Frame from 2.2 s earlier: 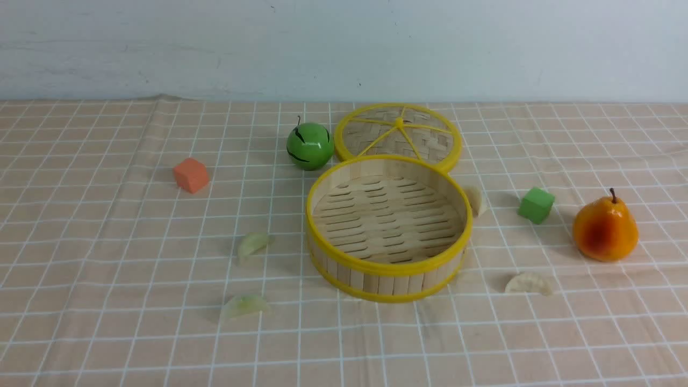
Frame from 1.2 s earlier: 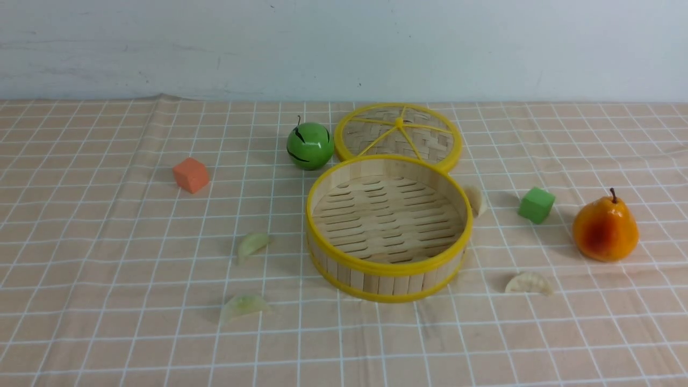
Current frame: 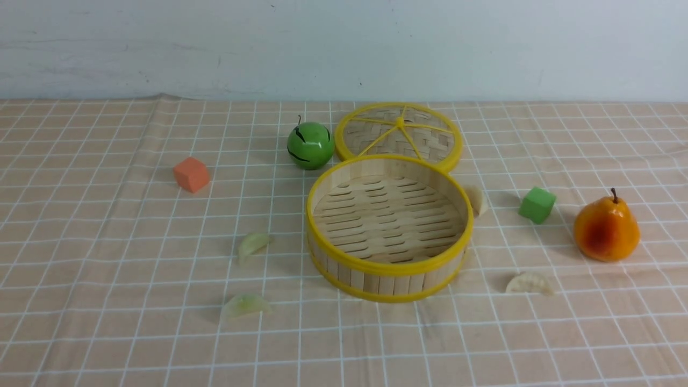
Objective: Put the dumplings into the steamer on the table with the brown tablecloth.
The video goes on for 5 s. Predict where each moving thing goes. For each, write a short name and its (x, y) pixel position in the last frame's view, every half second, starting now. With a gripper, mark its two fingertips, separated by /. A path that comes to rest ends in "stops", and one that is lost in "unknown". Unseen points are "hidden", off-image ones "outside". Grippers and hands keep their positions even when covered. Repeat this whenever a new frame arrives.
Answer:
pale green dumpling: (254, 245) (254, 245) (254, 245) (254, 245) (246, 247) (341, 174) (347, 196) (353, 214) (353, 214) (353, 214) hidden
pale green dumpling: (245, 306) (245, 306) (245, 306) (245, 306) (245, 306) (245, 306) (245, 306) (245, 306) (246, 306) (274, 272) hidden
robot's left gripper: outside outside (181, 206)/(181, 206) (246, 223)/(268, 232) (247, 240)/(264, 244) (339, 156)/(358, 157) (333, 173)/(368, 179) (214, 219)/(242, 224) (240, 285)/(263, 298) (254, 291)/(268, 296) (362, 217)/(376, 223)
robot's right gripper: outside outside (680, 330)/(681, 329) (609, 329)/(609, 329) (601, 327)/(602, 327) (597, 321)/(599, 321) (597, 321)/(599, 321) (591, 334)/(594, 334) (589, 332)/(592, 331) (589, 328)/(592, 327) (574, 348)/(577, 347)

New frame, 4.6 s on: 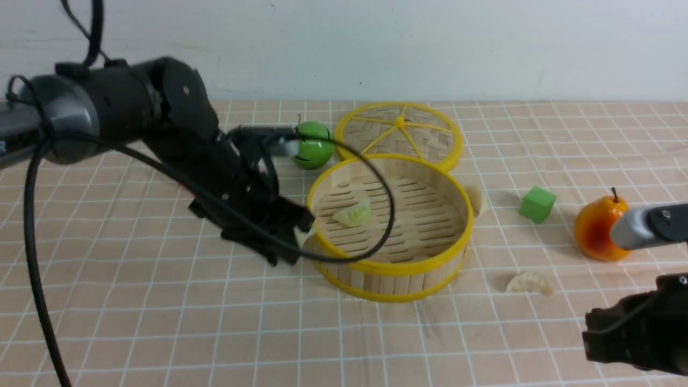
pale green dumpling: (298, 240) hidden hidden (367, 244) stops
white dumpling: (473, 200) (473, 200) (473, 200) (473, 200) (476, 194) (481, 184) (486, 175) (447, 192) (406, 213) stops
robot's left gripper: (277, 264)/(291, 267) (356, 227)/(369, 234) (349, 229)/(381, 245) (296, 58)/(302, 60) (73, 296)/(73, 296) outside outside outside outside outside outside
robot's right gripper: (588, 326)/(591, 326) (574, 355)/(578, 354) (572, 360)/(577, 359) (563, 330)/(569, 328) (500, 184)/(527, 181) (455, 181)/(479, 180) (470, 206)/(483, 204) (409, 197)/(422, 193) (394, 204)/(430, 198) (521, 250)/(548, 242) (509, 290)/(520, 285)

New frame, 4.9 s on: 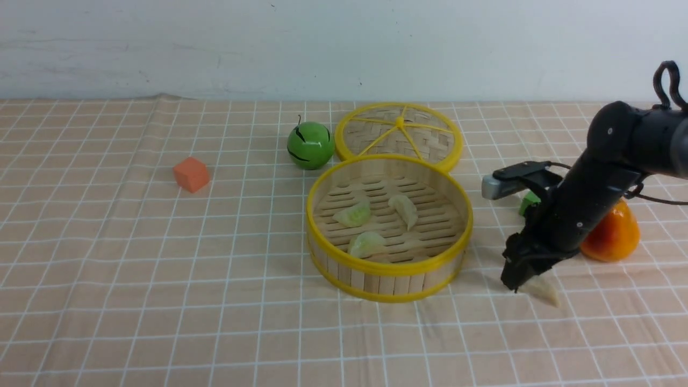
white dumpling: (540, 288) (536, 295) (533, 302) (513, 294) (426, 229) (404, 232) (399, 247) stops
robot's right gripper: (504, 287)/(522, 278) (522, 237)/(522, 237) (538, 265)/(551, 263) (516, 303)/(530, 302) (433, 192)/(444, 189) (390, 241)/(407, 226) (437, 74)/(465, 57) outside (598, 235)/(598, 235) (622, 319)/(622, 318) outside

